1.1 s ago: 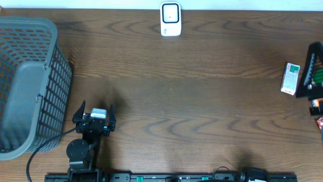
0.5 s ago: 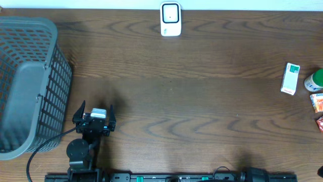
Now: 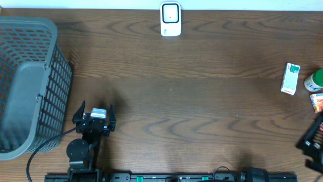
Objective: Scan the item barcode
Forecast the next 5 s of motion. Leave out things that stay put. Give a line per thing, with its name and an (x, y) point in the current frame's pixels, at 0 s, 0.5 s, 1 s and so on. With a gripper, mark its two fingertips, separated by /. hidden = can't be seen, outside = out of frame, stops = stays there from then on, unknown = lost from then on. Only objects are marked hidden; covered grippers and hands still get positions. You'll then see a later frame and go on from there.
robot's right gripper: outside (273, 108)/outside (242, 100)/(279, 94) (227, 103)/(256, 98) (231, 104)/(260, 101) stops

